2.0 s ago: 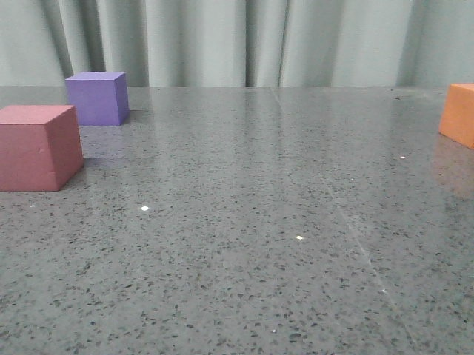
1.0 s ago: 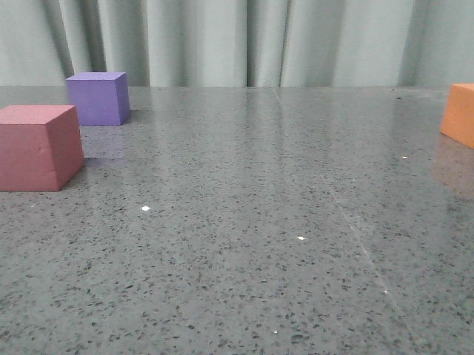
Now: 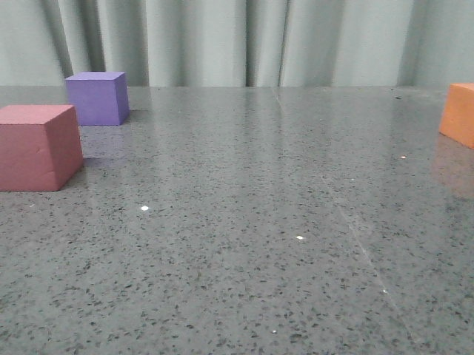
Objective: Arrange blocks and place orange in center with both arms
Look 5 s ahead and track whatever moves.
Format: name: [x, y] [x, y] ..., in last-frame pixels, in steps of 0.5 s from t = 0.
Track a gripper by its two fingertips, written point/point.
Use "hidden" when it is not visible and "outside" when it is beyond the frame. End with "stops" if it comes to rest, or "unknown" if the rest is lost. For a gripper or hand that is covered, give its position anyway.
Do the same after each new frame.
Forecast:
orange block: [473, 116] [473, 116] [473, 116] [473, 116] [473, 116] [473, 116] [473, 115] [473, 115] [371, 101] [267, 87] [249, 114]
robot's right gripper: outside outside outside outside [473, 52]/outside [466, 77]/outside [462, 108]/outside [463, 107]/outside [336, 36]/[377, 44] [247, 75]/[290, 81] [226, 110]/[270, 115]

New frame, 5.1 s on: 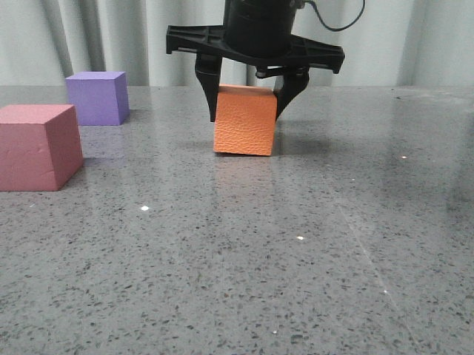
robot's right gripper: [227, 110]/[270, 115] [215, 100]/[269, 107] outside outside outside outside outside outside outside outside outside

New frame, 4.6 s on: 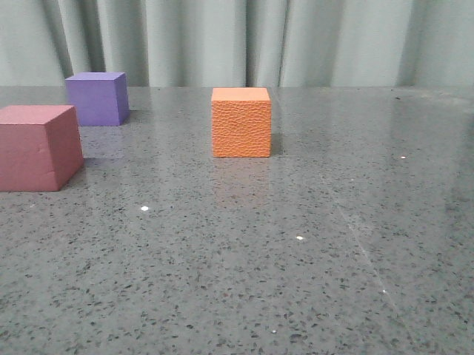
robot's left gripper: outside outside outside outside outside outside outside outside outside [221, 35]/[275, 24] [209, 48]/[262, 40]

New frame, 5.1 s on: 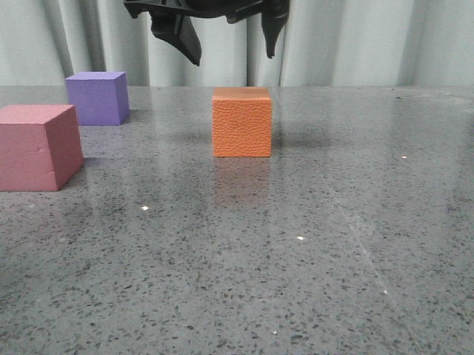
orange block: [241, 121] [241, 121] [241, 121] [241, 119] [240, 109] [196, 42] [106, 23] [67, 54] [67, 82] [70, 103] [76, 115]
robot's left gripper: [211, 52]/[264, 44] [211, 66]/[265, 61] [217, 89]/[270, 86] [215, 101]/[268, 99] [224, 102]/[259, 100] outside outside [47, 47]/[81, 47] [55, 62]/[88, 60] [61, 89]/[93, 88] [51, 88]/[107, 87]

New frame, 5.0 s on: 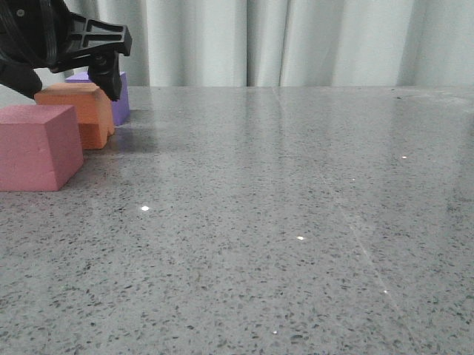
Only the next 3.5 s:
robot's left gripper: [51, 88]/[107, 87] [22, 21]/[88, 15] outside outside outside outside outside outside

